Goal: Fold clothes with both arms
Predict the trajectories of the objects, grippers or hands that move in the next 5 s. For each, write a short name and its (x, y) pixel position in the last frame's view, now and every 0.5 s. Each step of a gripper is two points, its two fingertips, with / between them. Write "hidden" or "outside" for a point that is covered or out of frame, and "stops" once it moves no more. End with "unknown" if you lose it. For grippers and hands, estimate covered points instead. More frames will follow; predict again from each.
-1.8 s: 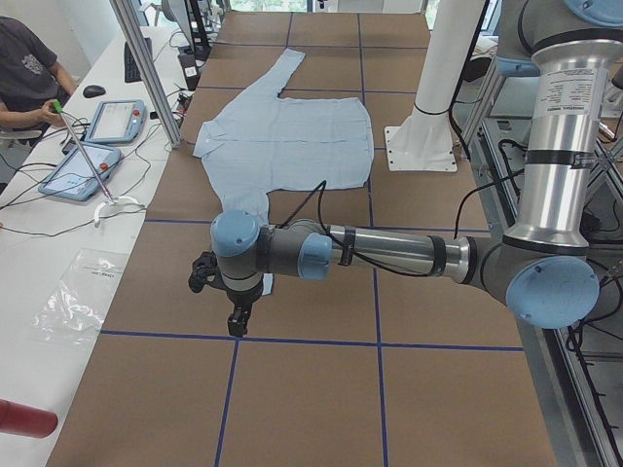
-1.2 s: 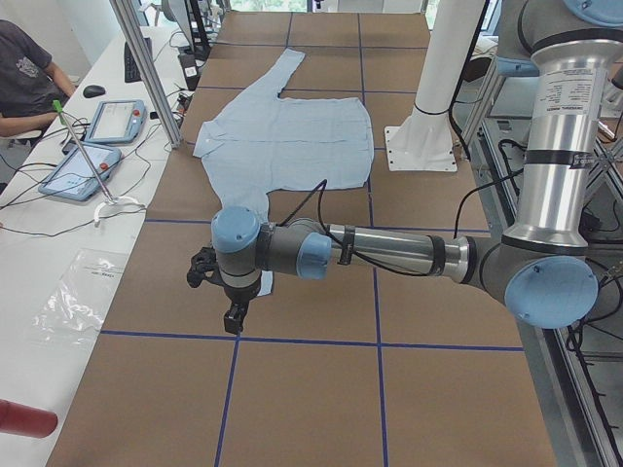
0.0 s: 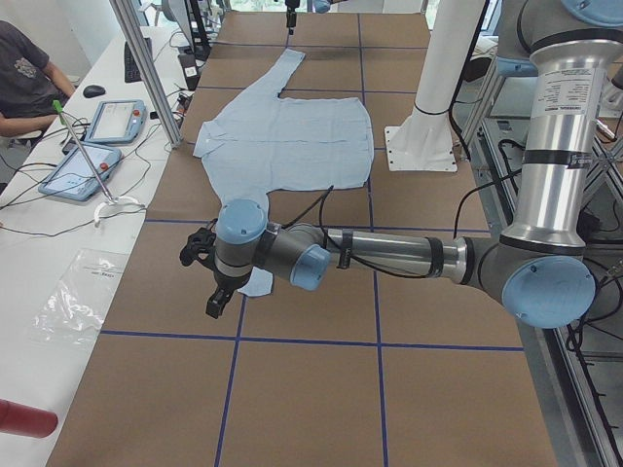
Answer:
robot's right gripper: (292, 36)/(289, 30) (296, 48)/(293, 41) (300, 55)/(297, 48) (301, 57)/(298, 52) (300, 57)/(299, 55) (295, 53)/(295, 53) (285, 46)/(285, 46) (270, 65)/(270, 65) (264, 88)/(264, 88) (260, 111)/(260, 110) (259, 133)/(258, 132)

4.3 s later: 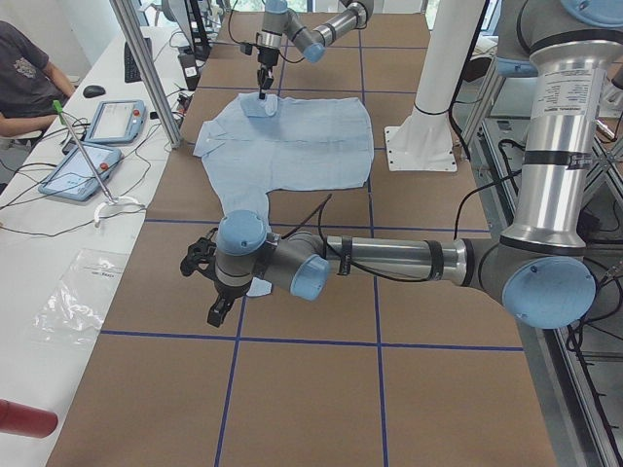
robot's left gripper: (219, 320)/(238, 289) (220, 320)/(238, 290) (217, 318)/(236, 288) (216, 316)/(234, 286) (217, 307)/(234, 277) (218, 305)/(235, 276) (217, 305)/(234, 276) (218, 307)/(235, 277) (218, 307)/(235, 278) (220, 303)/(236, 274) (232, 286)/(240, 258)
robot's right gripper: (262, 100)/(262, 100) (259, 125)/(259, 125) (261, 143)/(258, 138) (264, 145)/(258, 135) (259, 145)/(257, 134) (260, 150)/(263, 139) (258, 154)/(262, 143) (256, 157)/(260, 145) (259, 164)/(263, 152) (263, 166)/(266, 154) (262, 140)/(265, 127)

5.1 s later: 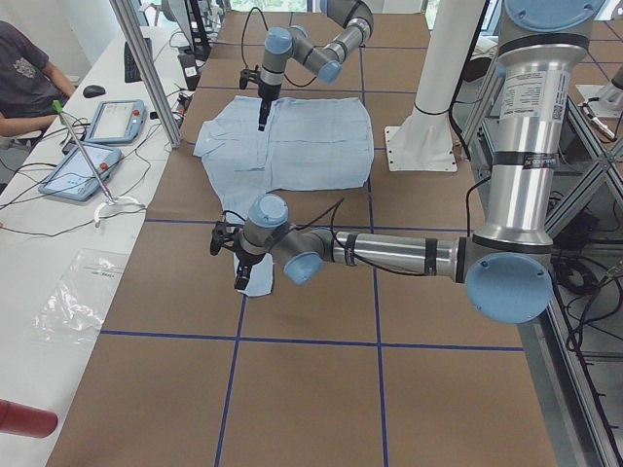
robot's left gripper: (237, 285)/(243, 258) (250, 289)/(252, 266) (250, 295)/(251, 275) (247, 296)/(248, 278) (250, 296)/(251, 280) (251, 297)/(252, 283) (252, 298)/(253, 284) (253, 298)/(253, 286) (252, 297)/(253, 288) (252, 295)/(253, 290) (251, 288)/(251, 288)
robot's right gripper: (262, 133)/(265, 119) (266, 108)/(267, 96) (267, 106)/(268, 93) (267, 106)/(268, 94) stops

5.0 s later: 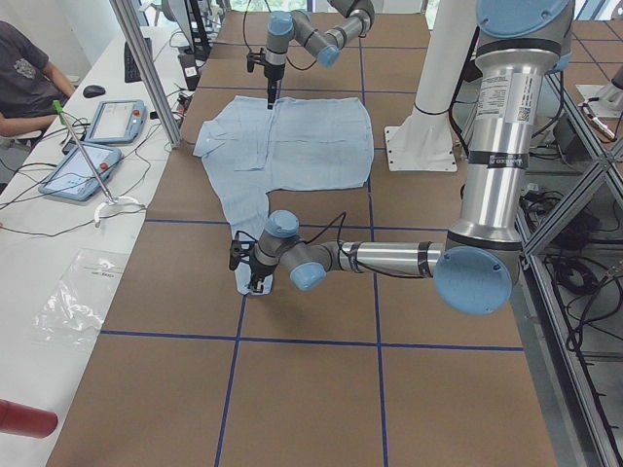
light blue shirt: (280, 159) (281, 156) (281, 152) (283, 148) (284, 143) stops
robot's left gripper: (251, 288)/(251, 288) (247, 258)/(247, 258) (237, 201)/(237, 201) (252, 146)/(252, 145) (257, 95)/(257, 95) (256, 79)/(256, 79) (259, 90)/(259, 89) (279, 93)/(279, 93) (287, 97)/(280, 81) (290, 115)/(284, 95) (299, 126)/(294, 105)
robot's right gripper: (270, 110)/(271, 97) (271, 107)/(271, 94) (279, 88)/(277, 76) (289, 66)/(286, 55) (295, 50)/(291, 39) (297, 47)/(293, 37) (296, 47)/(292, 37) (294, 48)/(291, 38) (291, 49)/(288, 39) (295, 61)/(294, 53) (323, 77)/(322, 70)

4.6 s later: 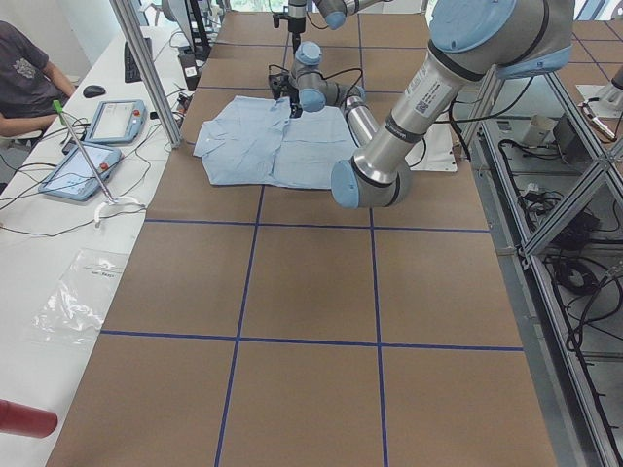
robot's left gripper: (292, 118)/(285, 98) (300, 127)/(295, 105) (302, 128)/(298, 107) (302, 128)/(298, 106) (302, 129)/(298, 108) (303, 130)/(298, 109) (321, 145)/(316, 125) (360, 161)/(353, 145) (364, 175)/(357, 161) (364, 184)/(357, 172) (365, 186)/(360, 176)
robot's right gripper: (297, 65)/(297, 57) (328, 80)/(327, 72) (351, 98)/(350, 89) (355, 102)/(354, 95) (355, 102)/(355, 100) (356, 102)/(356, 101) (355, 99)/(355, 99) (352, 95)/(352, 95) stops

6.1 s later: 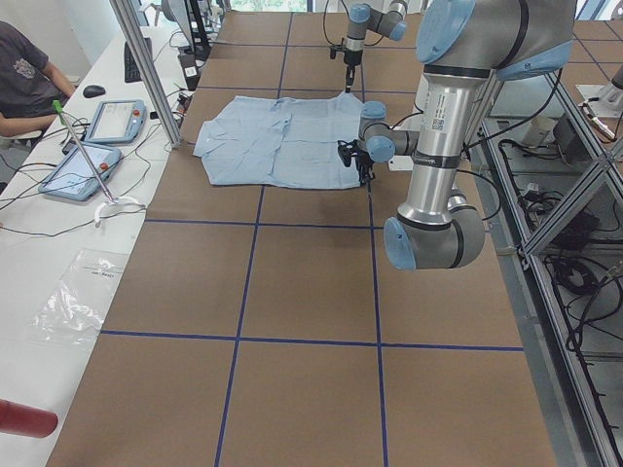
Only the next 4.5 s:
light blue shirt: (285, 143) (283, 142) (282, 141) (281, 141) (280, 140) (277, 140) (269, 139) (262, 138) (256, 137) (254, 135)
robot's left gripper: (363, 186)/(361, 183) (359, 183)/(359, 183) (358, 174)/(358, 174) (356, 175)/(356, 175) (356, 178)/(356, 178) (357, 176)/(357, 176) (345, 163)/(345, 162) (317, 152)/(317, 152) (291, 138)/(291, 138) (266, 143)/(266, 143)
robot's right gripper: (348, 94)/(348, 94) (345, 92)/(345, 92) (343, 88)/(343, 88) (341, 88)/(341, 88) (338, 85)/(338, 85) (337, 84)/(337, 84) (327, 77)/(327, 77) (309, 74)/(309, 74) (291, 67)/(291, 67) (271, 57)/(271, 57)

